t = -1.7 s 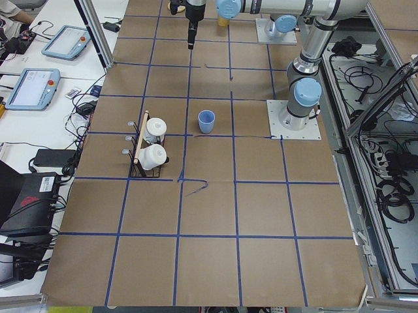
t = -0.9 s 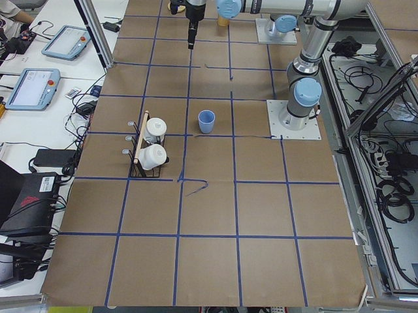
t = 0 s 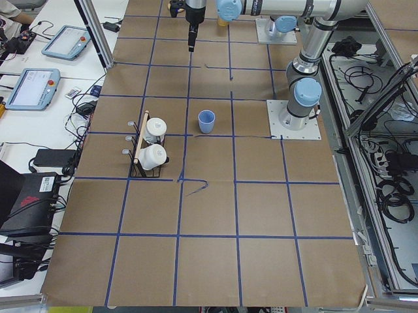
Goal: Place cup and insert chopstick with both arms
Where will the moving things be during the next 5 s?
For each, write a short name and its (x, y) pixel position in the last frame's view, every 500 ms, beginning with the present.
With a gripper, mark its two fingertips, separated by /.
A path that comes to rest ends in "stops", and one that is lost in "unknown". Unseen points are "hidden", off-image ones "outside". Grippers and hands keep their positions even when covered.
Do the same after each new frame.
light blue cup: (206, 121) (206, 121) (206, 121) (206, 121) (206, 121) (206, 121) (207, 121) (209, 120) (209, 95) (206, 69) (207, 61)
robot's left gripper: (192, 52)/(194, 40) (193, 54)/(195, 42) (192, 60)/(195, 47) (194, 102)/(199, 87) (204, 129)/(207, 114) (207, 131)/(209, 117) (211, 131)/(211, 121) (211, 126)/(211, 125) (210, 104)/(210, 103) (209, 72)/(209, 71) (206, 63)/(206, 62)

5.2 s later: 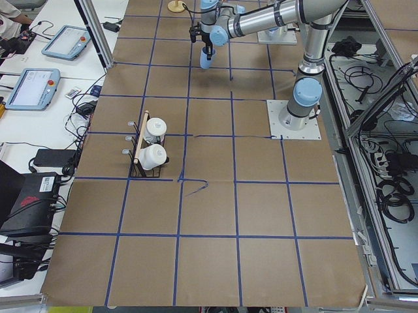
pink chopstick: hidden hidden hidden hidden hidden hidden (207, 19) (210, 26) (212, 32) (213, 37) (214, 42)
robot's left gripper: (209, 61)/(209, 60) (213, 60)/(213, 60) (215, 61)/(214, 60) (213, 62)/(212, 57) (201, 59)/(201, 48) (194, 59)/(195, 47) stops
robot's right gripper: outside outside outside outside outside outside (213, 4)/(214, 3) (213, 12)/(214, 12) (214, 18)/(216, 18) (213, 21)/(215, 20) (211, 23)/(216, 21)

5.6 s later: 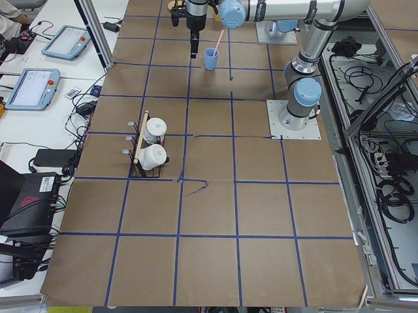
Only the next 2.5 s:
robot's right gripper: (204, 20)/(217, 16) (202, 10)/(215, 5) (204, 1)/outside outside stops

